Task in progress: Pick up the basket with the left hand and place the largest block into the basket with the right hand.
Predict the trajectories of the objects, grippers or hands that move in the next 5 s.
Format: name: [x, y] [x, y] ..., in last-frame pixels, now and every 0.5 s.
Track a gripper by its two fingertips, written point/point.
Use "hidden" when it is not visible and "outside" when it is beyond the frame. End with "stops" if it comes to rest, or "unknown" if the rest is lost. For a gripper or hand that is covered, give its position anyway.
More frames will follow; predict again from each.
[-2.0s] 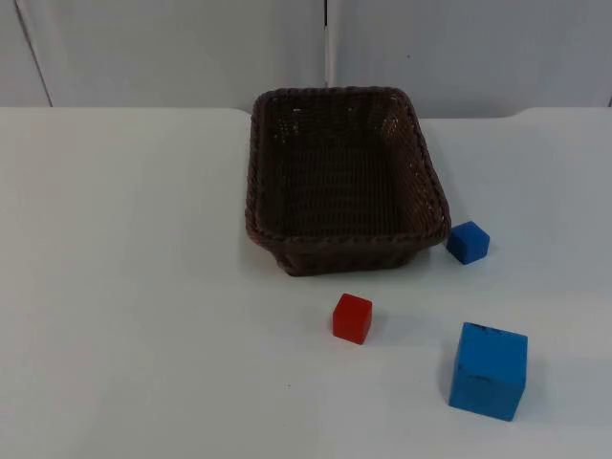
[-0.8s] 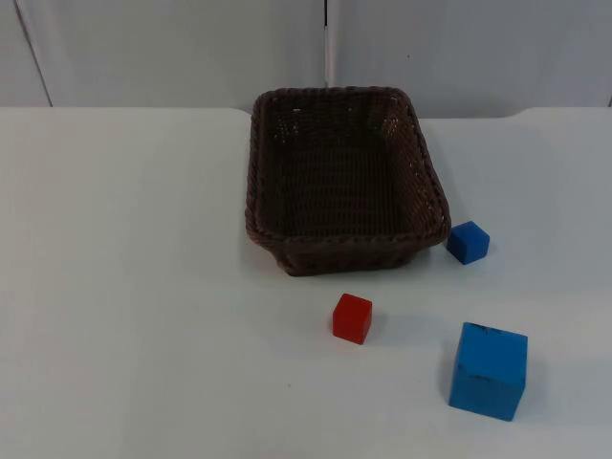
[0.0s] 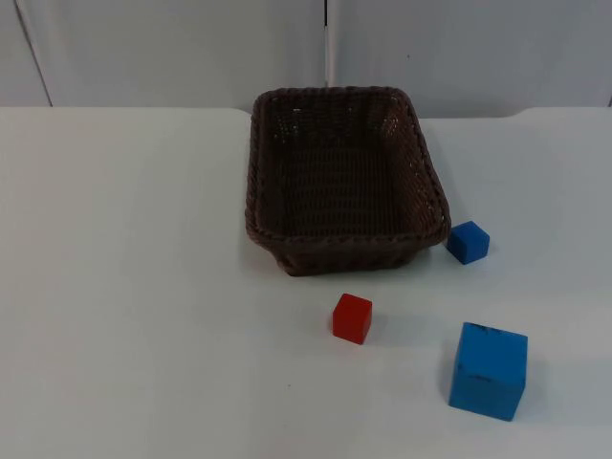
brown wicker basket: [345, 180] [345, 180] [345, 180] [345, 180] [345, 180] [345, 180] [345, 180] [345, 177] [346, 160] [346, 144] [342, 122]
left gripper: outside outside outside [0, 23]/[83, 0] [66, 49]/[168, 16] [160, 83]/[252, 54] [208, 122]/[295, 95] [233, 167]/[308, 142] [249, 160]/[301, 143] [265, 154]/[294, 144] [274, 140]/[284, 137]

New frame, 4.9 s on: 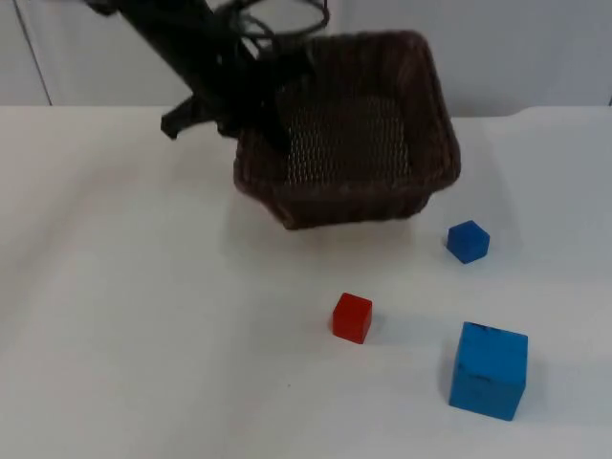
brown wicker basket: [346, 131] [326, 84] [305, 37] [254, 142] [202, 248] [181, 291] [180, 294] stops
left gripper: [277, 148]/[288, 145] [260, 105]/[271, 102] [243, 61]/[254, 58] [185, 154]/[198, 150] [127, 248]/[142, 242] [104, 287]/[120, 282] [104, 291]/[120, 285] [104, 295]/[120, 289] stops

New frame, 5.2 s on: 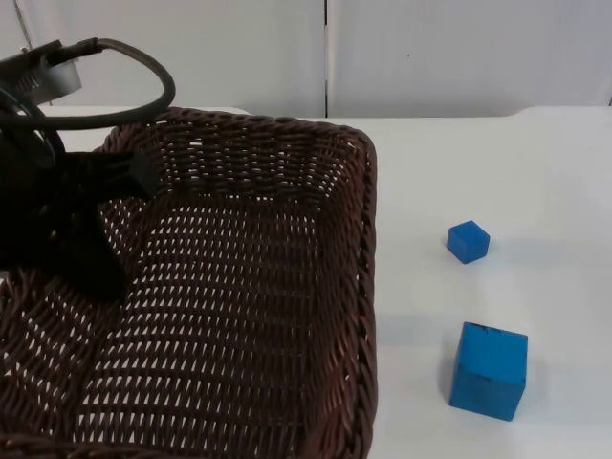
large blue cube: [489, 371] [489, 371] [489, 371] [489, 371] [489, 371] [491, 370] [505, 367] [540, 256] [594, 98] [607, 40] [598, 18]
right gripper: outside outside [516, 289]/[580, 184] [477, 359]/[516, 249] [470, 413]/[500, 298] [475, 446]/[501, 336] [498, 415]/[519, 342] [534, 306]/[559, 234] [591, 144]/[602, 75] [598, 76]/[609, 22] [575, 52]/[604, 10]

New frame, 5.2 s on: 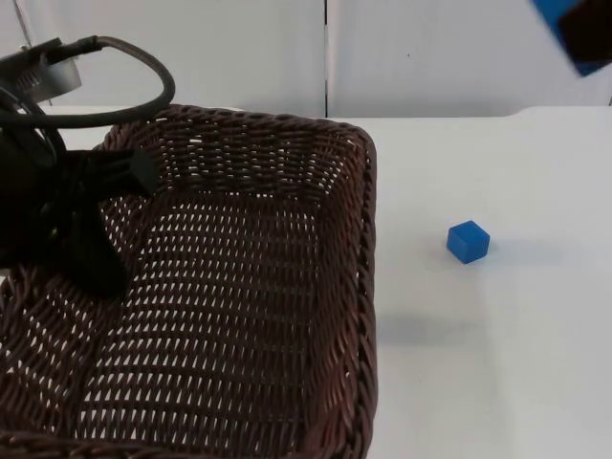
brown wicker basket: [182, 295] [181, 291] [181, 290] [180, 291] [179, 291] [180, 280] [183, 260] [186, 252] [191, 290] [195, 327] [195, 336]
large blue cube: [595, 10] [349, 65] [277, 180] [278, 201] [280, 223] [277, 219] [271, 200] [266, 192] [263, 236] [260, 279] [258, 289]
left gripper: [108, 294]/[123, 288] [111, 291]/[126, 285] [112, 291]/[127, 285] [110, 291]/[126, 285] [109, 291]/[124, 286] [107, 280]/[122, 274] [106, 260]/[121, 254] [106, 253]/[121, 247] [116, 296]/[130, 291] [125, 339]/[138, 335] [92, 324]/[150, 317]
right gripper: [566, 42]/[602, 5] [325, 111]/[360, 57] [258, 231]/[289, 169] [311, 192]/[353, 108] [363, 152]/[418, 47] [410, 136]/[469, 22] [453, 136]/[511, 22] [489, 150]/[546, 34] [496, 218]/[550, 99] [503, 285]/[554, 164] [497, 283]/[551, 164]

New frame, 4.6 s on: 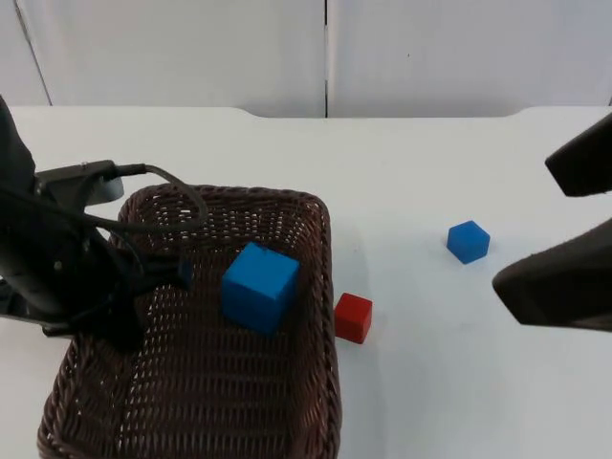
left gripper: [127, 348]/[140, 343] [84, 318]/[153, 310] [40, 289]/[166, 276] [5, 223]/[146, 208] [0, 120]/[82, 84] outside outside outside outside outside outside
right gripper: [504, 298]/[555, 177] [495, 280]/[550, 161] [486, 261]/[546, 145] [538, 129]/[602, 21] outside outside outside outside outside outside outside

